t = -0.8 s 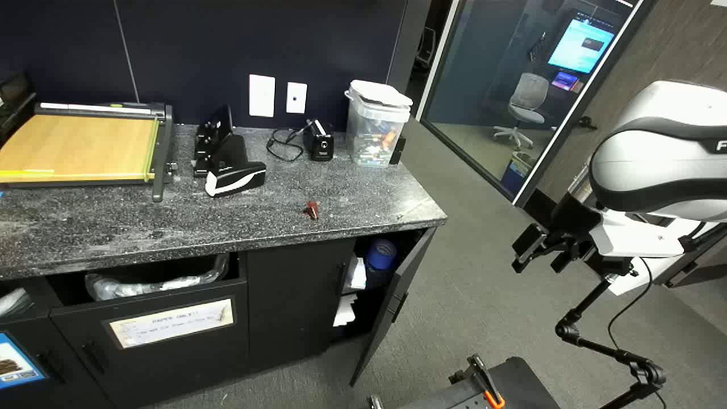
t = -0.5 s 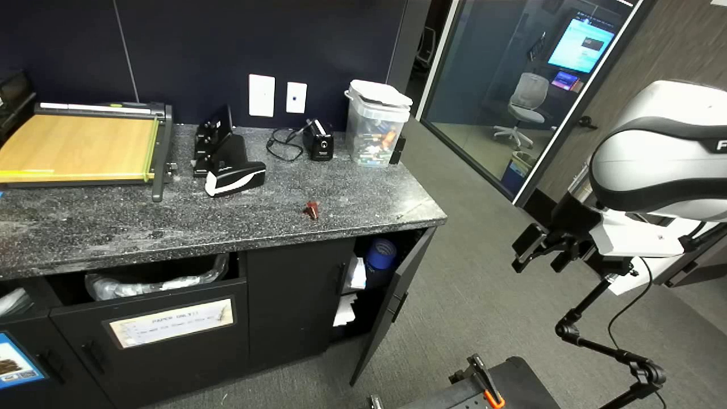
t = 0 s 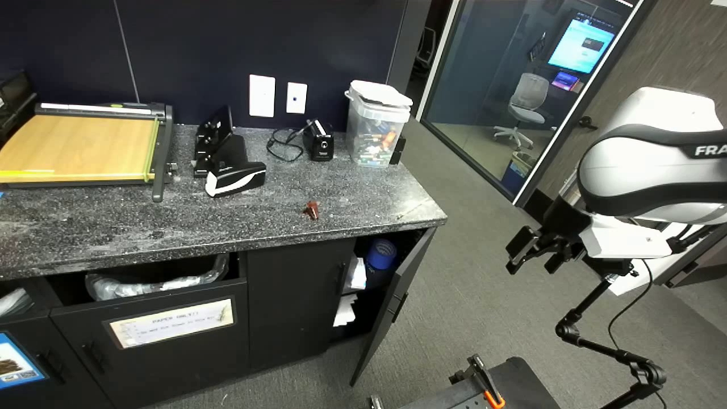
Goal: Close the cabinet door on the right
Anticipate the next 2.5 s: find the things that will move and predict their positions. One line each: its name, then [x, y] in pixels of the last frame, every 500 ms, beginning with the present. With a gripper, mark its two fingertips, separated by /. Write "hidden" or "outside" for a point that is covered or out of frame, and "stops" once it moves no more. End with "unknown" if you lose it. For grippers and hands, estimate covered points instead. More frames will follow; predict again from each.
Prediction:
gripper: [548, 268]/[512, 269] [503, 272]/[474, 281] [472, 288]/[448, 301] [443, 312]/[421, 324] [412, 304]/[395, 313] [395, 306]/[389, 309]

